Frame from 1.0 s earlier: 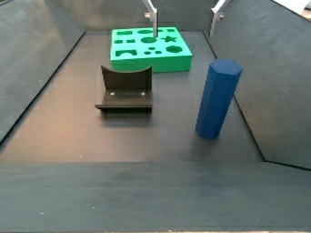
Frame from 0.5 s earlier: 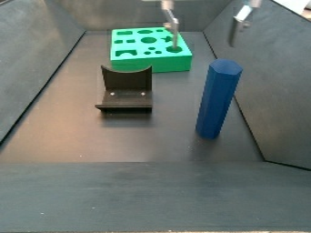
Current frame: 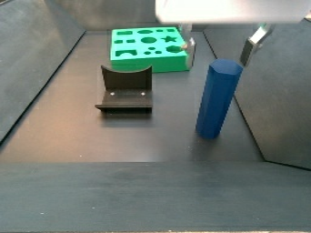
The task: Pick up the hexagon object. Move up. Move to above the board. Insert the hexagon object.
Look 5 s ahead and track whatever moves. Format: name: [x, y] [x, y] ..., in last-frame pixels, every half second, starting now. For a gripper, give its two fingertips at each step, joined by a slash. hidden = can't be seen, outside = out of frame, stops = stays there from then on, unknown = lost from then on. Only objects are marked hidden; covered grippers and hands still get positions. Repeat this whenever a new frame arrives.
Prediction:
blue hexagonal prism: [218, 98] [218, 98] [208, 99] [210, 97] [215, 84] [219, 57] [224, 20] [226, 0] [215, 0] [206, 0] hidden
gripper: [192, 65]/[239, 64] [186, 85]/[231, 83] [198, 84]/[218, 83] [201, 86]/[221, 84] [205, 68]/[226, 67] [207, 39]/[230, 39] outside outside outside outside outside

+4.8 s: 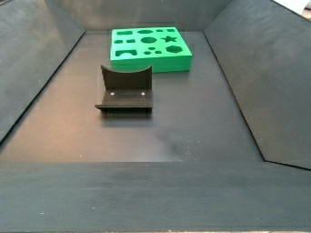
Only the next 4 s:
blue hexagonal prism: hidden hidden hidden hidden [175, 4] [174, 14] [174, 24] [174, 32] [182, 39]
green board with shaped holes: [150, 50] [150, 50] [150, 50] [150, 50] [150, 50] [150, 50] [149, 50] [148, 52] [155, 53]
gripper: outside outside outside outside outside outside [167, 6]/[180, 5] [165, 20]/[179, 19] [174, 29]/[187, 28]

